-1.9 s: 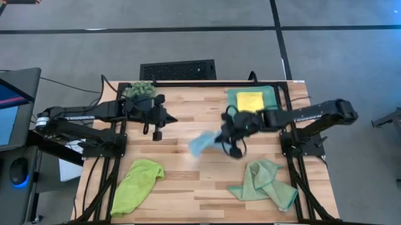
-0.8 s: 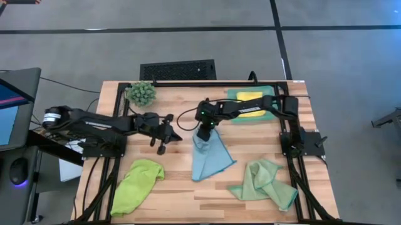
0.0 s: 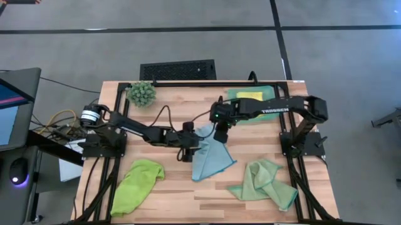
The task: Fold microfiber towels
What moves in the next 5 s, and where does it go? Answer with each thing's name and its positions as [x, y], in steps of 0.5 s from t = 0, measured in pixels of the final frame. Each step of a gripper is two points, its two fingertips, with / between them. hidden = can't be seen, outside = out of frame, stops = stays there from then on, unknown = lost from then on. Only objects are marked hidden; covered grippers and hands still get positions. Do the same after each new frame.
light blue microfiber towel: [211, 155] [211, 155] [210, 154] [204, 150] [196, 145] stops
robot's left gripper: [201, 138]/[201, 148] [197, 139]/[197, 144] [194, 134]/[194, 134] [177, 132]/[177, 132] [164, 148]/[163, 149] [159, 136]/[157, 142] [187, 148]/[185, 155] [201, 143]/[201, 150] [201, 145]/[200, 151] [200, 146]/[199, 151] [204, 141]/[204, 146]
robot's right gripper: [216, 130]/[217, 126] [221, 137]/[223, 133] [221, 148]/[223, 144] [213, 160]/[213, 157] [220, 149]/[220, 146] [226, 145]/[227, 142] [223, 148]/[224, 145] [223, 142]/[225, 140] [221, 144]/[224, 141] [218, 150]/[221, 147] [220, 151]/[220, 151]

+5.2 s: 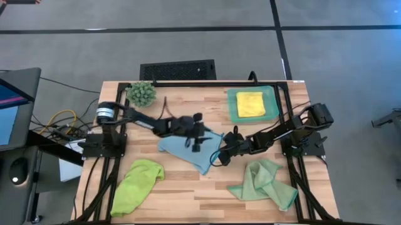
light blue microfiber towel: [193, 146] [194, 145] [192, 146] [192, 151] [184, 151] stops
robot's left gripper: [212, 132]/[212, 138] [217, 130]/[217, 135] [211, 140]/[211, 140] [191, 164]/[191, 164] [162, 168]/[162, 168] [184, 154]/[184, 154] [206, 152]/[206, 152] [213, 147]/[213, 147] stops

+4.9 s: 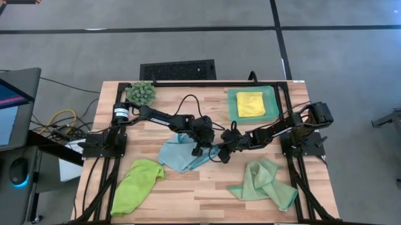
light blue microfiber towel: [186, 152] [186, 152] [187, 151] [187, 151] [187, 151] [187, 151] [187, 151] [187, 151] [187, 150] [190, 149] [196, 152]
robot's left gripper: [211, 147]/[211, 147] [211, 145]/[210, 147] [211, 143]/[210, 145] [210, 143]/[210, 143] [211, 143]/[211, 143] [198, 141]/[197, 147] [200, 158]/[198, 165] [198, 161]/[196, 167] [204, 161]/[204, 161] [194, 146]/[194, 146] [179, 155]/[179, 155]
robot's right gripper: [217, 148]/[218, 146] [215, 145]/[217, 141] [217, 147]/[222, 142] [213, 148]/[218, 143] [216, 148]/[217, 148] [216, 145]/[216, 145] [215, 143]/[215, 143] [215, 143]/[215, 143] [213, 143]/[213, 143] [205, 134]/[205, 134] [207, 138]/[207, 138]

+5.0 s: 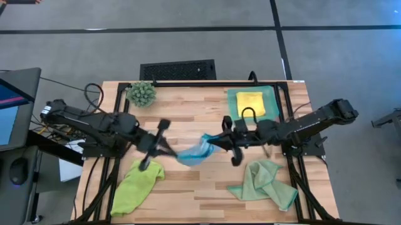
light blue microfiber towel: [196, 152] [191, 144] [191, 100] [188, 137] [188, 149] stops
robot's left gripper: [179, 155]/[179, 155] [181, 149]/[181, 149] [178, 83]/[178, 83] [178, 158]/[178, 158] [177, 163]/[177, 163] [177, 157]/[177, 157] [177, 157]/[177, 157] [178, 159]/[178, 159] stops
robot's right gripper: [207, 138]/[207, 138] [203, 134]/[203, 134] [203, 72]/[203, 72] [207, 150]/[207, 150] [213, 161]/[214, 153] [208, 165]/[207, 154] [207, 163]/[207, 152] [206, 162]/[205, 151] [204, 164]/[202, 153] stops

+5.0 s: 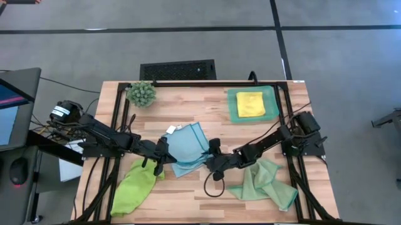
light blue microfiber towel: [187, 149] [187, 149] [187, 149] [187, 148] [189, 141] [194, 112] [197, 116] [197, 149] stops
robot's left gripper: [177, 161]/[177, 161] [177, 162]/[177, 162] [177, 162]/[177, 162] [178, 162]/[178, 162] [181, 154]/[181, 154] [187, 91]/[187, 91] [187, 147]/[187, 147] [181, 169]/[181, 170] [173, 187]/[168, 192] [188, 149]/[188, 149] [192, 138]/[192, 138]
robot's right gripper: [203, 162]/[202, 153] [203, 159]/[202, 149] [203, 156]/[202, 148] [201, 150]/[201, 148] [205, 142]/[205, 142] [212, 87]/[212, 87] [218, 140]/[218, 140] [212, 171]/[212, 168] [212, 155]/[212, 146] [207, 155]/[207, 154] [200, 161]/[200, 161]

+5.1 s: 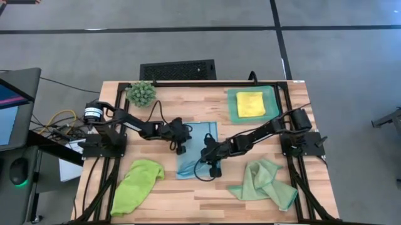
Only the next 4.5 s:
robot's left gripper: [192, 137]/[192, 137] [189, 133]/[189, 133] [189, 134]/[189, 134] [189, 134]/[189, 134] [188, 132]/[188, 132] [187, 146]/[187, 146] [183, 168]/[183, 168] [173, 153]/[173, 153] [174, 139]/[174, 139] [179, 149]/[179, 149]
robot's right gripper: [201, 162]/[201, 162] [207, 176]/[207, 176] [207, 160]/[207, 160] [208, 172]/[208, 172] [213, 176]/[213, 176] [210, 142]/[210, 141] [202, 132]/[202, 131] [209, 146]/[209, 146] [205, 135]/[205, 135] [204, 128]/[204, 128]

